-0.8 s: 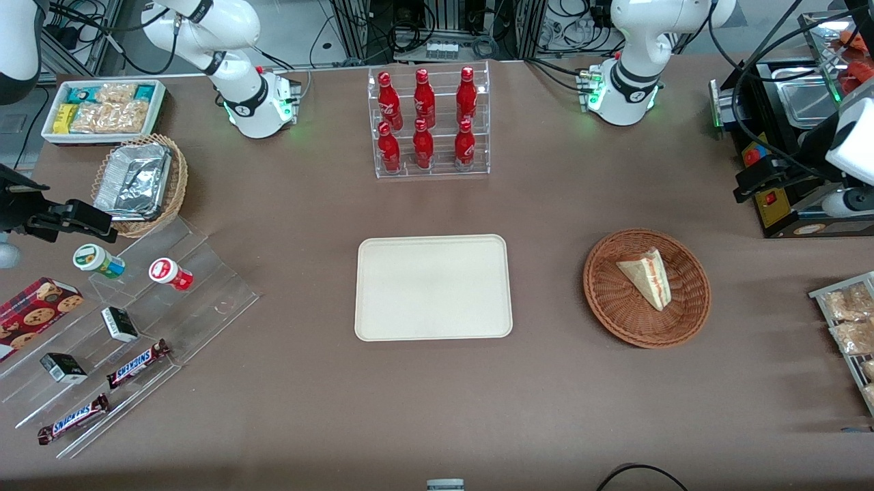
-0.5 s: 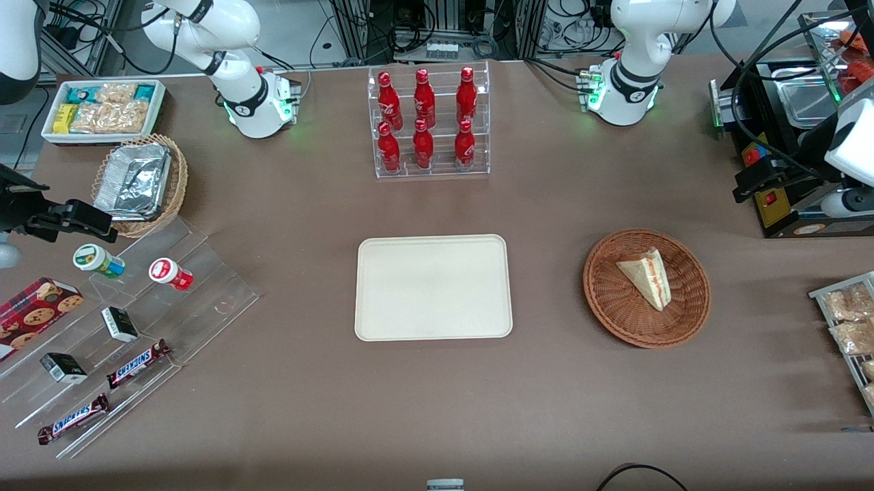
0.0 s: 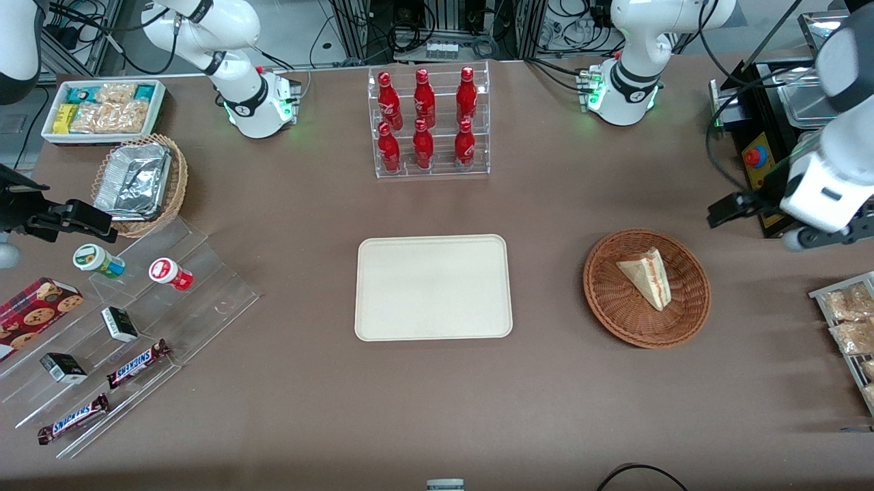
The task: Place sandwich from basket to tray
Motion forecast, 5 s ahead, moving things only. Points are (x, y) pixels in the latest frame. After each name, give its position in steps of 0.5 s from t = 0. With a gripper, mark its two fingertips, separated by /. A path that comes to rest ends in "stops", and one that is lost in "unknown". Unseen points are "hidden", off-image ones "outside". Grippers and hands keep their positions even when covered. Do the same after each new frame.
triangular sandwich: (647, 277) (647, 277) (647, 277) (647, 277) (647, 277) (651, 278) (621, 281) (552, 285) (488, 286) (457, 292) (457, 289)
gripper: (712, 222)/(761, 212) (672, 259)/(709, 241) (652, 265)/(685, 246) (640, 271)/(670, 252) (636, 277)/(662, 259) (643, 274)/(652, 268) (642, 268)/(649, 266) (550, 263)/(557, 263) (479, 270)/(485, 269) (458, 278)/(464, 278) (452, 278)/(466, 278)

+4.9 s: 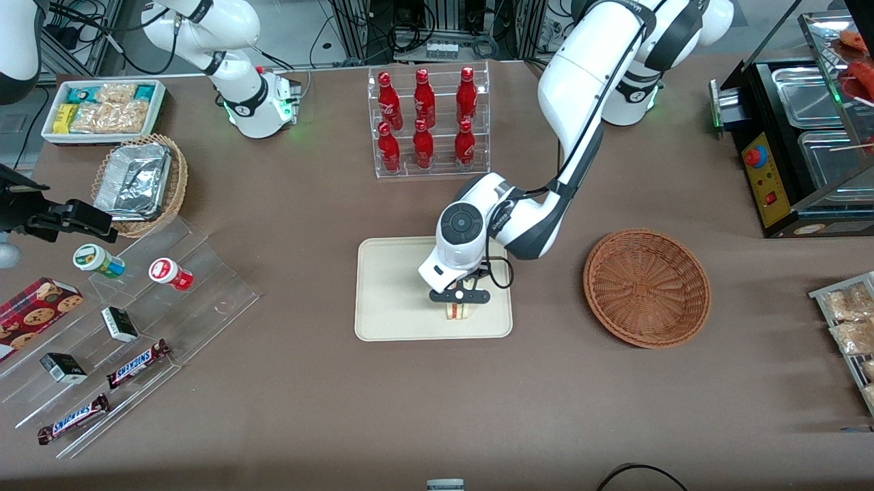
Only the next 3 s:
gripper: (454, 278)/(465, 278) (438, 280)/(474, 281) (449, 295)/(488, 294) (525, 318)/(568, 312) (617, 297)/(665, 295) (662, 237)/(713, 233) (697, 179)/(751, 172)

